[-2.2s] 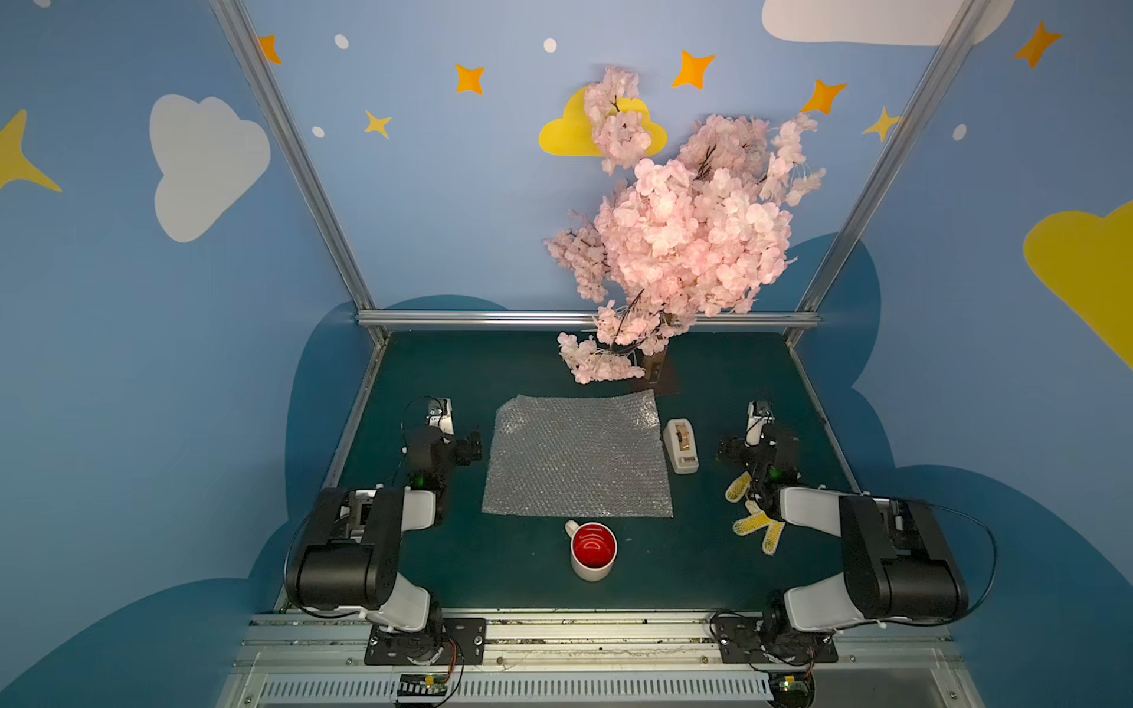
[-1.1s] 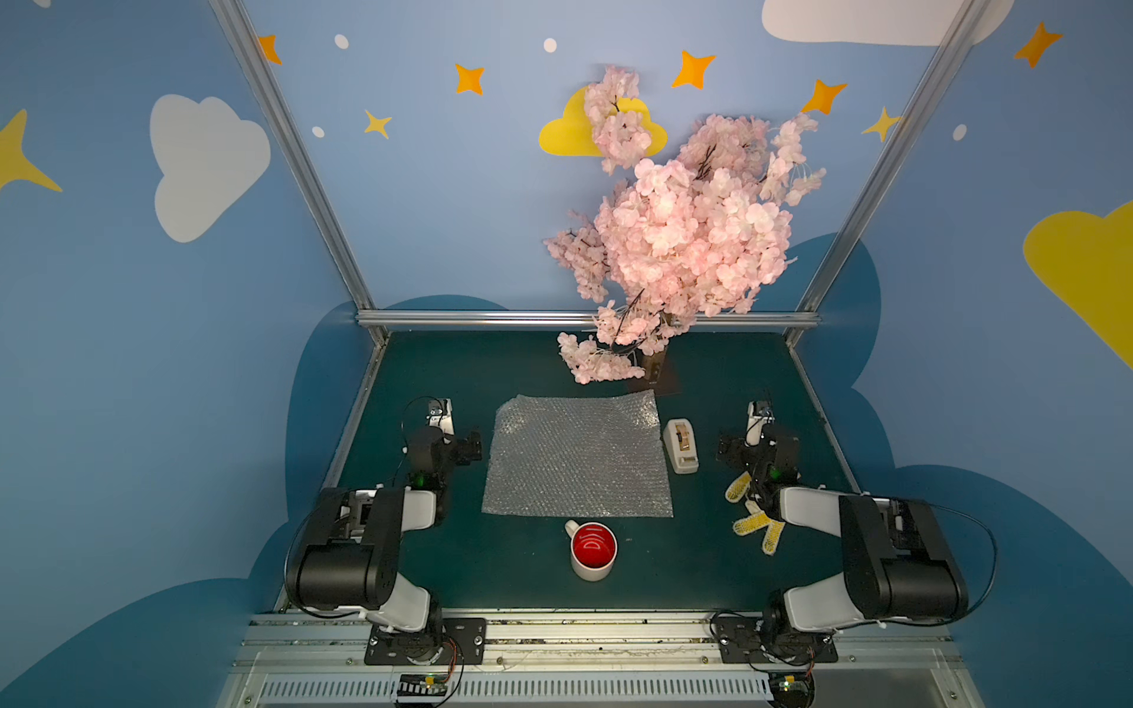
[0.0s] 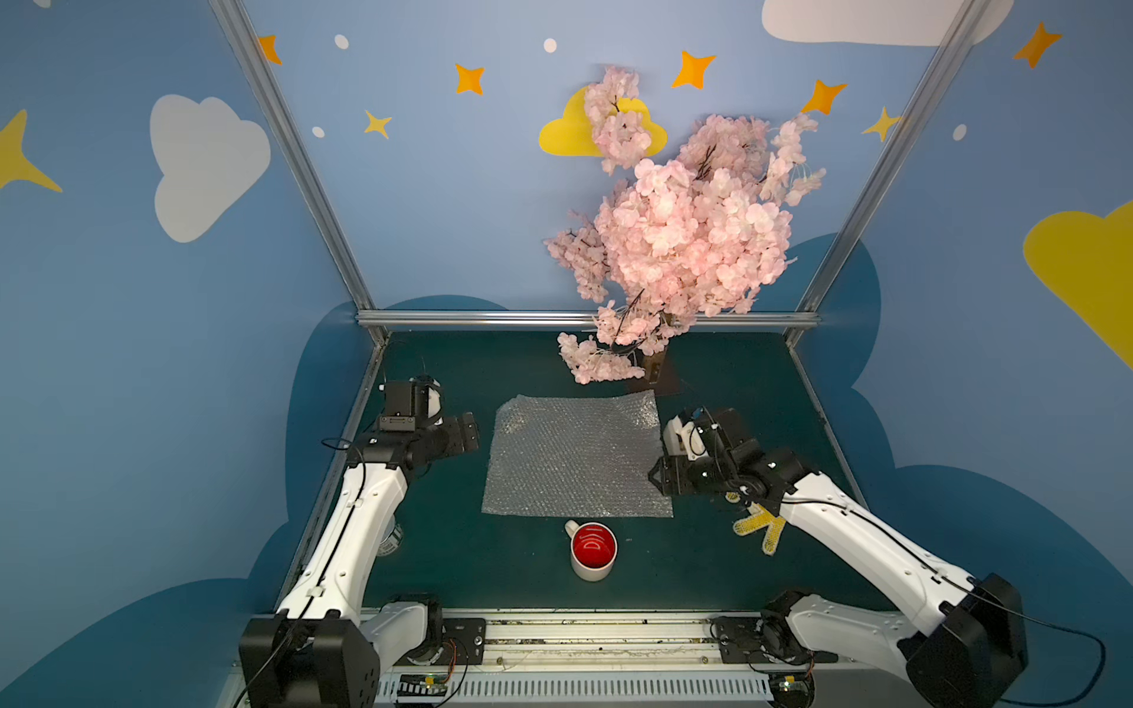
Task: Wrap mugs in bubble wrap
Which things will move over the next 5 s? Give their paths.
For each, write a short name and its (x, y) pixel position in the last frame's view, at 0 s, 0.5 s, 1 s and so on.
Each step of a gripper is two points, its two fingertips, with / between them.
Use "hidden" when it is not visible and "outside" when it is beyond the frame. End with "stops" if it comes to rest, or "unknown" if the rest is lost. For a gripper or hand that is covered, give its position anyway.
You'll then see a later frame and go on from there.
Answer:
white mug with red interior: (593, 550) (593, 550) (588, 542) (576, 491) (570, 460) (570, 457) (568, 457) (556, 463) stops
robot's left gripper: (432, 438)/(474, 426) (460, 503)/(492, 483) (470, 523)/(496, 502) (474, 519)/(497, 499) (485, 511)/(502, 496) (488, 505)/(495, 499) (489, 503)/(489, 503) (482, 501)/(482, 500) (519, 449)/(519, 449) (556, 442)/(556, 442) (557, 440)/(557, 440)
robot's right gripper: (652, 474)/(684, 472) (604, 529)/(631, 519) (598, 533)/(606, 529) (598, 487)/(599, 486) (585, 441)/(586, 440) (586, 441)/(587, 440) (574, 446)/(594, 437) (561, 458)/(590, 439) (549, 471)/(574, 449) (560, 464)/(578, 452) (554, 457)/(566, 451)

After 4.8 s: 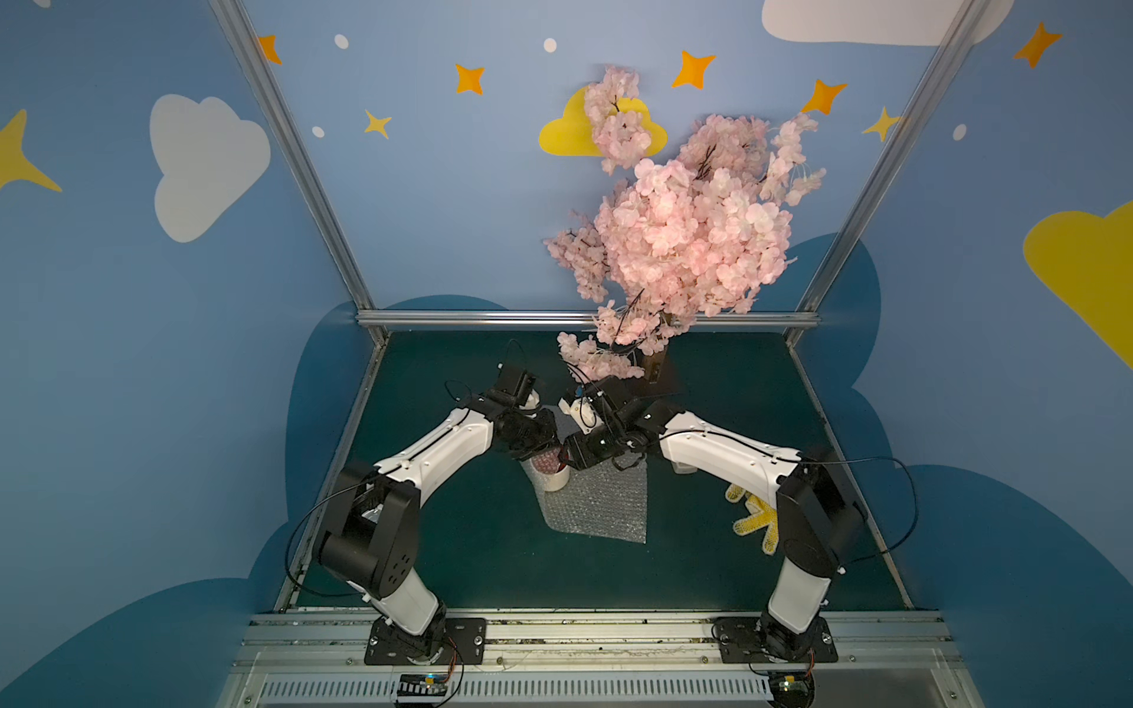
robot's left gripper: (557, 442)/(557, 442) (554, 437)/(554, 437) (553, 437)/(553, 437) (532, 445)/(551, 435) (523, 481)/(541, 471) (531, 470)/(543, 461) (540, 467)/(540, 467) (538, 460)/(539, 459) (519, 466)/(520, 466) (515, 472)/(516, 472) (515, 474)/(516, 474)
robot's right gripper: (559, 459)/(574, 452) (549, 454)/(559, 449) (552, 453)/(556, 452) (557, 453)/(557, 453) (558, 457)/(558, 457) (559, 459)/(559, 459) (549, 457)/(558, 454) (552, 450)/(569, 445) (588, 475)/(617, 472) (608, 543)/(639, 543) (583, 541)/(605, 545)

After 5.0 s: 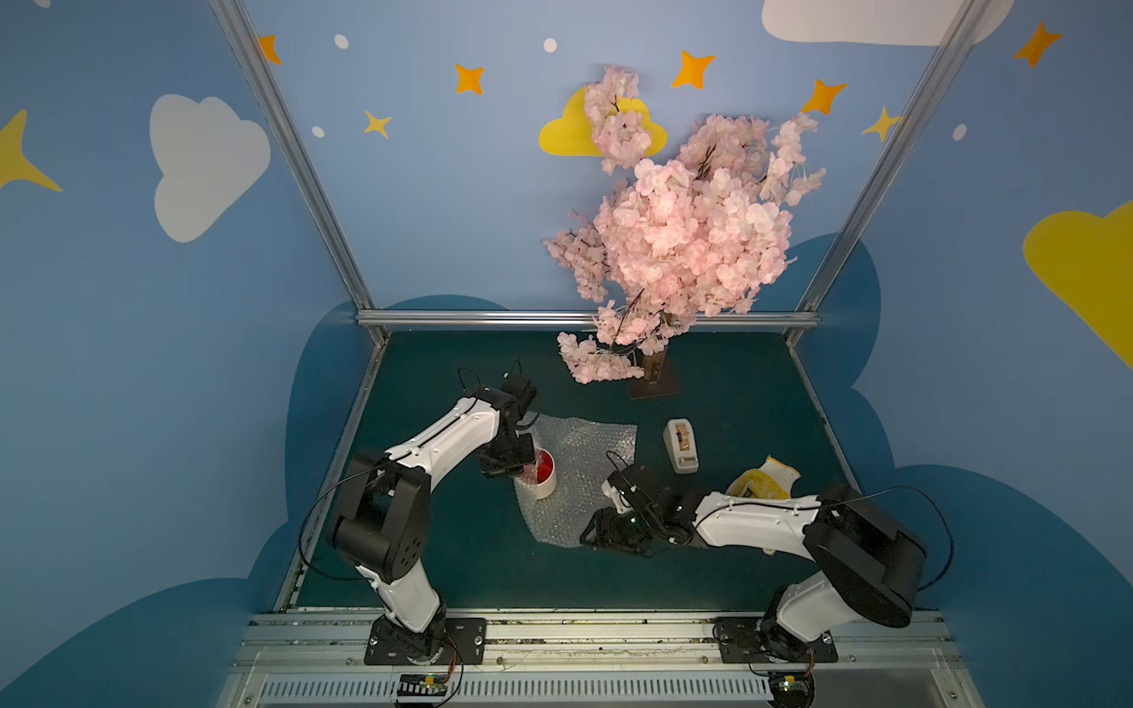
bubble wrap sheet: (575, 481) (575, 479) (574, 474) (568, 465) stops
robot's left gripper: (515, 474)/(516, 474) (515, 474)/(516, 474) (521, 474)/(522, 474) (527, 474)/(528, 474) (528, 469)/(535, 470) (513, 471)/(542, 468) (516, 486)/(542, 476) (525, 483)/(541, 475) (535, 476)/(538, 474) (530, 468)/(532, 467) (522, 466)/(525, 466)
robot's right gripper: (582, 540)/(603, 545) (600, 539)/(603, 539) (580, 512)/(580, 512) (554, 481)/(554, 481) (547, 475)/(548, 475) (548, 473)/(548, 473) (546, 472)/(546, 472) (547, 471)/(547, 471) (541, 463)/(555, 467) (564, 459)/(588, 463) (627, 477)/(657, 493)

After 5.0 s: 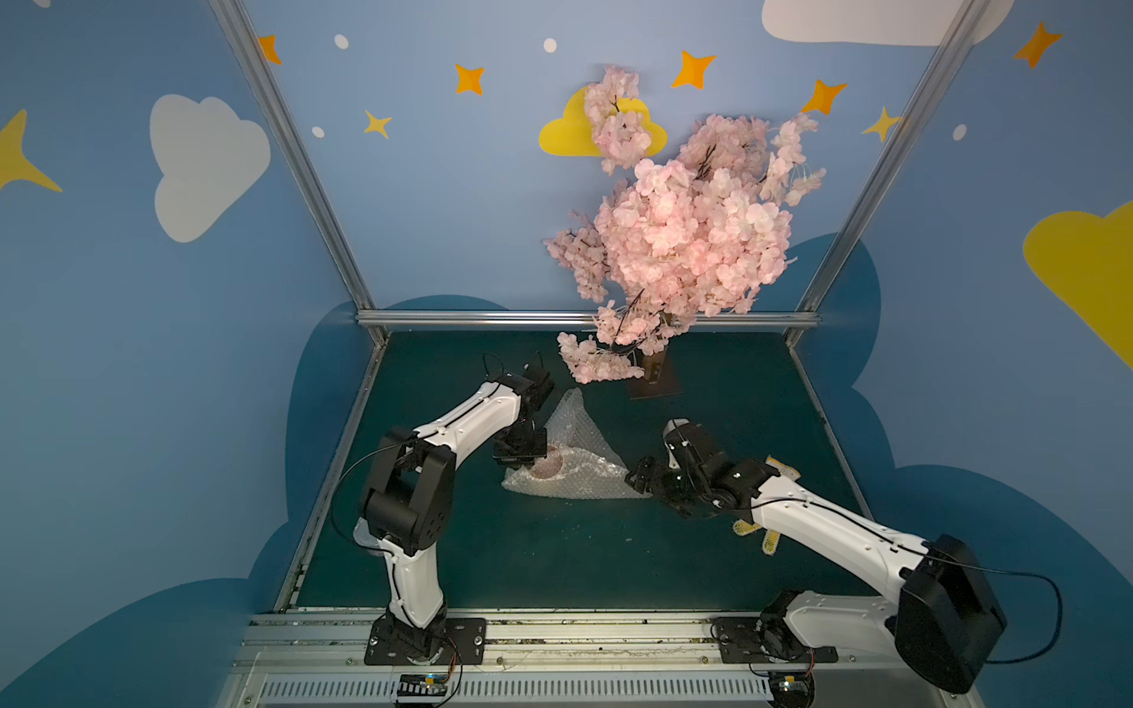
robot's left gripper: (522, 466)/(525, 466) (522, 466)/(524, 466) (522, 466)/(524, 466) (522, 467)/(524, 467) (522, 467)/(524, 467) (531, 468)/(533, 469) (533, 468)/(535, 468) (526, 461)/(539, 462) (515, 467)/(540, 464) (518, 478)/(544, 465) (527, 478)/(549, 466)
robot's right gripper: (627, 477)/(657, 493) (643, 483)/(669, 497) (630, 475)/(646, 482) (637, 477)/(637, 477) (619, 463)/(619, 463) (568, 459)/(568, 459) (552, 453)/(552, 453) stops

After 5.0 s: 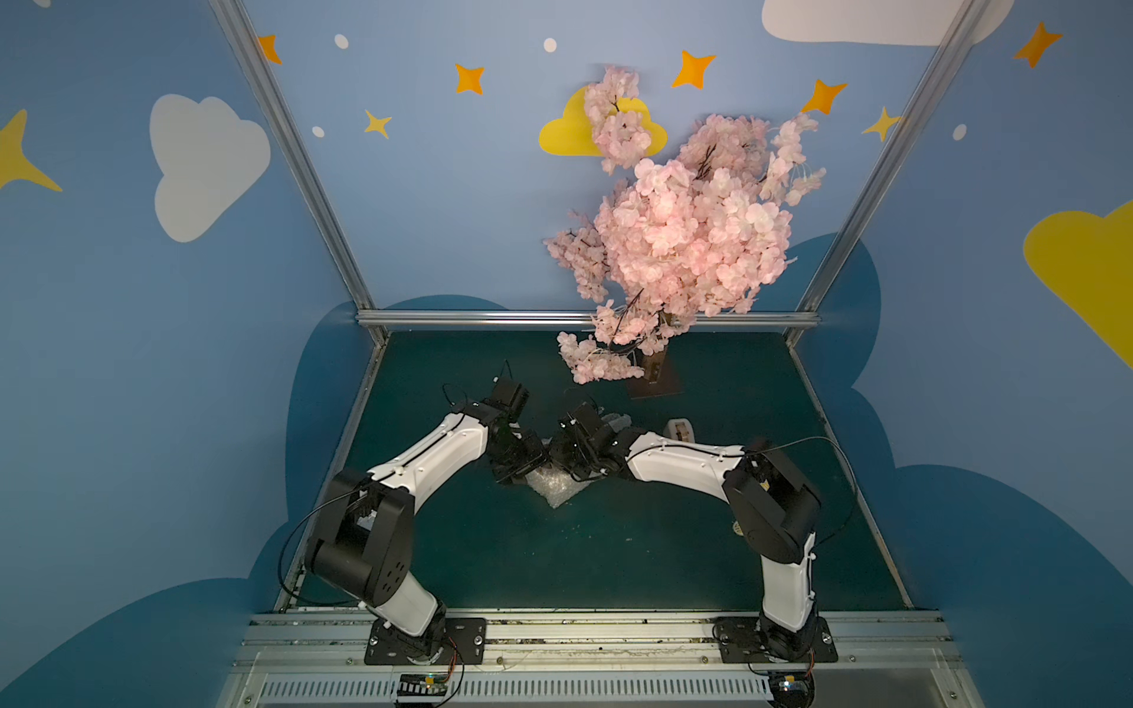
white mug with red interior: (558, 471) (559, 469) (561, 467) (556, 464) (543, 457) (539, 458) (538, 458) (538, 458) (538, 458) (542, 465) (553, 471)
robot's left gripper: (527, 478)/(549, 466) (528, 478)/(547, 467) (535, 471)/(542, 467) (532, 464)/(536, 462) (520, 455)/(522, 455) (516, 457)/(518, 457) (515, 457)/(517, 457) (515, 457)/(517, 457) (516, 457)/(518, 457) (521, 460)/(523, 460) (536, 465)/(538, 465)
robot's right gripper: (550, 455)/(550, 455) (551, 454)/(551, 454) (549, 456)/(551, 457) (543, 445)/(567, 454) (585, 446)/(608, 451) (619, 457)/(644, 456) (622, 473)/(646, 468) (624, 469)/(635, 466) (628, 467)/(628, 467) (603, 472)/(603, 472) (565, 464)/(565, 464)

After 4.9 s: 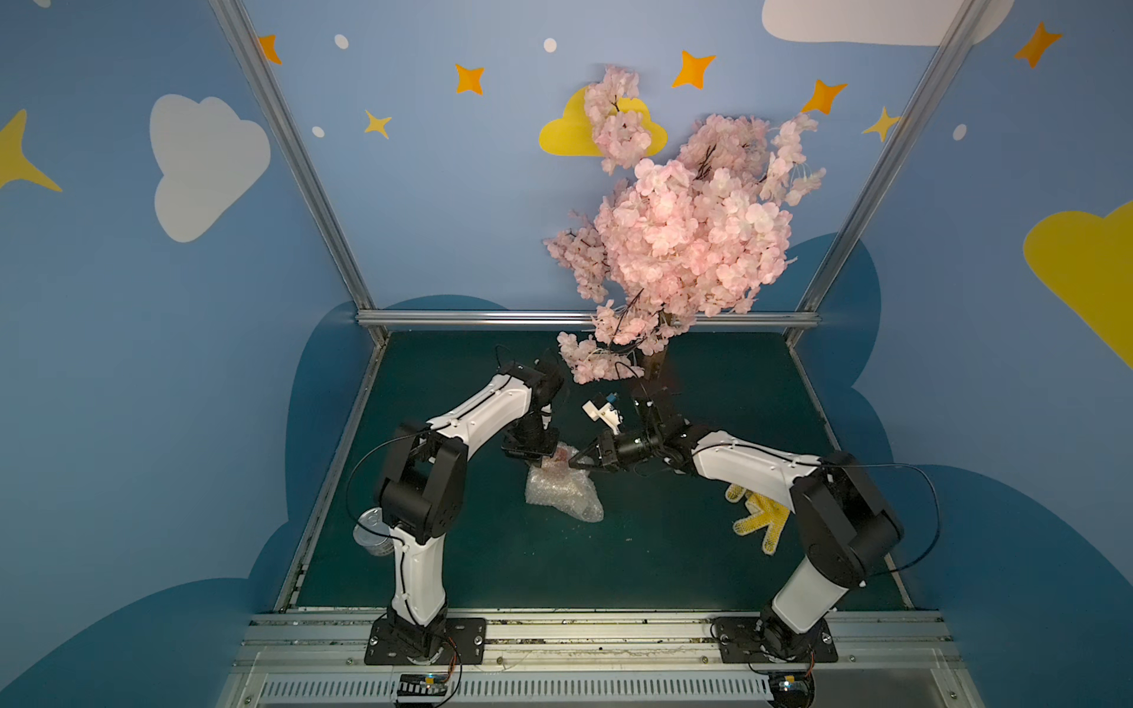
robot's left gripper: (535, 465)/(537, 465) (538, 464)/(540, 465) (526, 451)/(543, 453) (520, 480)/(547, 474) (529, 487)/(554, 476) (528, 475)/(550, 463) (528, 481)/(550, 469) (534, 477)/(548, 470) (536, 469)/(541, 467) (530, 462)/(535, 461) (524, 461)/(529, 461)
robot's right gripper: (570, 464)/(570, 464) (549, 460)/(549, 460) (551, 462)/(551, 462) (549, 461)/(549, 461) (547, 458)/(547, 458) (547, 459)/(547, 459) (547, 459)/(547, 459) (545, 457)/(548, 459) (542, 448)/(558, 457) (568, 454)/(594, 461) (673, 439)/(702, 452)

